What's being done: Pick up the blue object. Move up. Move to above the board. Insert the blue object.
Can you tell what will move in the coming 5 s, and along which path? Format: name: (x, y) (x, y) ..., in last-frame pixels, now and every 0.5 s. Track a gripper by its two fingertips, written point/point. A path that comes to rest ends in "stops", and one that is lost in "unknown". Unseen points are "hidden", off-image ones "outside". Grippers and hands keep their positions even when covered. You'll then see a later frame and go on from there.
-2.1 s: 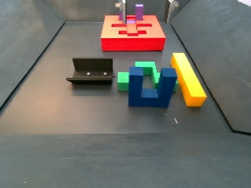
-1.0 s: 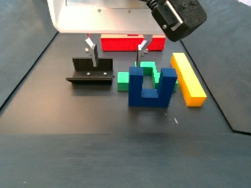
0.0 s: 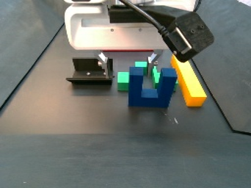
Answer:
blue U-shaped block: (151, 88) (151, 88) (151, 88) (151, 88) (151, 89) (152, 87) (156, 65) (163, 22) (160, 4) hidden hidden
gripper: (108, 74)/(145, 75) (116, 80)/(151, 80) (122, 82)/(144, 82) (126, 82)/(141, 82) (125, 82)/(141, 83) (125, 84)/(141, 84) (126, 68)/(143, 69) outside outside outside outside

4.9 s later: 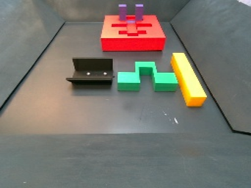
blue U-shaped block: hidden hidden hidden hidden (125, 0) (124, 5) (127, 10) (130, 13) (133, 16) (131, 18) (131, 18)
gripper: outside outside outside outside outside outside outside/(120, 0) (113, 8)/(124, 8) (117, 12)/(127, 12) (115, 13)/(125, 13) (115, 13)/(126, 13)

